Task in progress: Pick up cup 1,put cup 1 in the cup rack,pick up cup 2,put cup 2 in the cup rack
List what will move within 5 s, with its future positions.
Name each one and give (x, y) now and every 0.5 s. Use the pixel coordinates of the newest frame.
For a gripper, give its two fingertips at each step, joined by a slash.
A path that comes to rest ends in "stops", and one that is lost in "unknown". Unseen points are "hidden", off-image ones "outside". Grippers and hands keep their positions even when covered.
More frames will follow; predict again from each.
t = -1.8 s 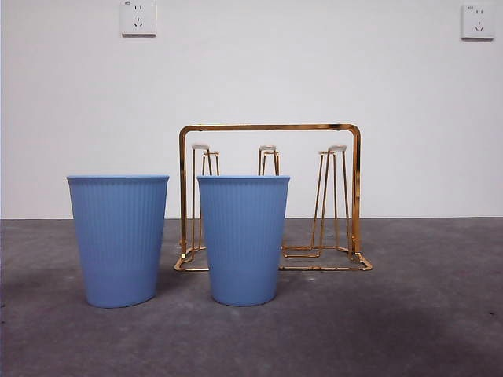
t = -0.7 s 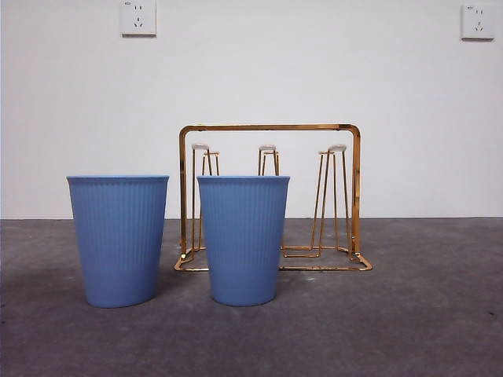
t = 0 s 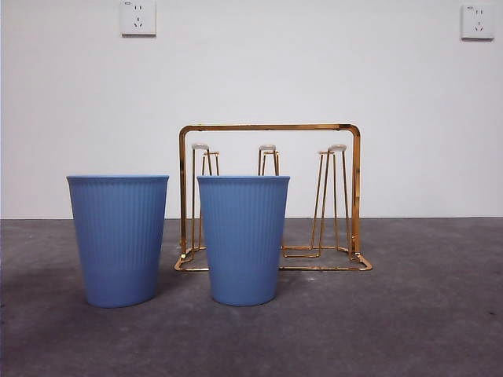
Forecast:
blue ribbed cup: (244, 238) (244, 238) (244, 238) (244, 238) (244, 238) (245, 234) (258, 122) (268, 35) hidden hidden hidden
right gripper: outside outside (307, 13)/(376, 84) (244, 123)/(323, 153) (257, 196)/(313, 208) (279, 206)/(286, 208) (296, 101)/(303, 103) (310, 19)/(316, 22) outside outside outside

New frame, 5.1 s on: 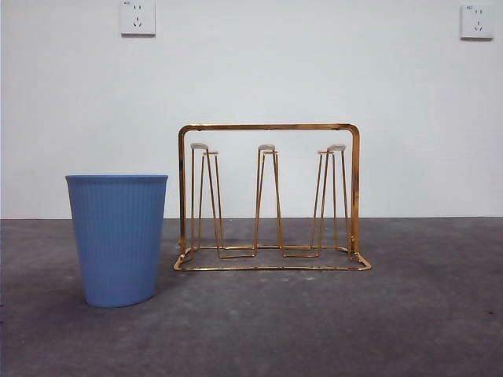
blue ribbed cup: hidden hidden hidden hidden hidden hidden (354, 11) (338, 62) (340, 86) (342, 124) (341, 158)
left gripper: outside outside outside outside outside outside outside (315, 46)/(363, 32) (319, 70)/(365, 59) (322, 106)/(367, 101) (322, 139)/(367, 138)

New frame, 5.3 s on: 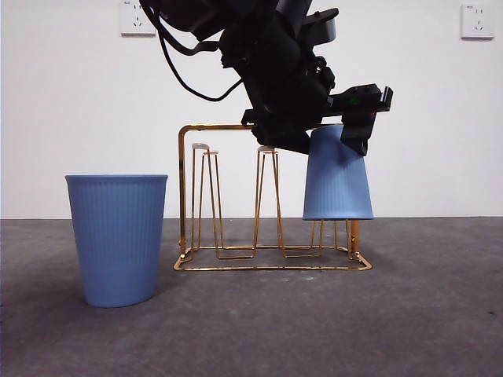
blue ribbed cup: (338, 174) (337, 176) (337, 177) (340, 190) stops
right gripper: outside outside outside outside outside outside outside outside (157, 74)/(208, 107) (144, 171)/(186, 187) (151, 192)/(173, 200)
left gripper: (320, 155)/(365, 156) (320, 156)/(365, 158) (320, 157)/(365, 159) (319, 161)/(368, 160) (315, 150)/(367, 144) (307, 80)/(362, 70) (299, 12)/(356, 0) outside outside outside outside

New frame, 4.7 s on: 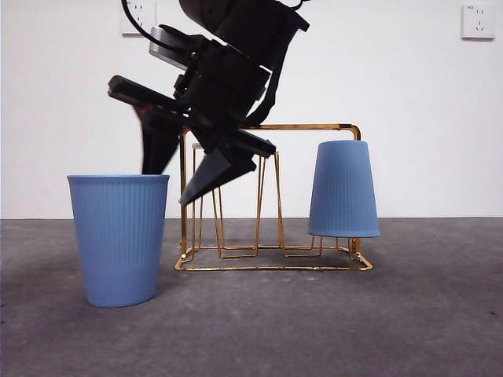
blue ribbed cup: (119, 238) (119, 235) (139, 127) hidden hidden hidden hidden hidden hidden hidden hidden
right gripper: (146, 192)/(181, 204) (155, 193)/(166, 197) (175, 95)/(181, 98) outside outside outside outside outside outside outside outside

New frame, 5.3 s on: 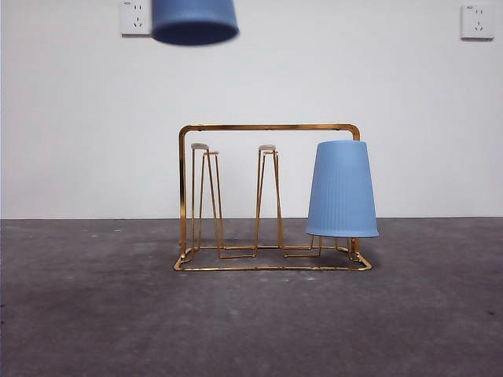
blue ribbed cup: (193, 2) (194, 50) (196, 86) (203, 124) (209, 169) (208, 189) stops
left gripper: outside outside (175, 55)/(225, 57) (183, 94)/(230, 95) (192, 138)/(239, 142) (191, 169)/(240, 173) (165, 181)/(227, 180) (129, 97)/(191, 54) outside outside outside

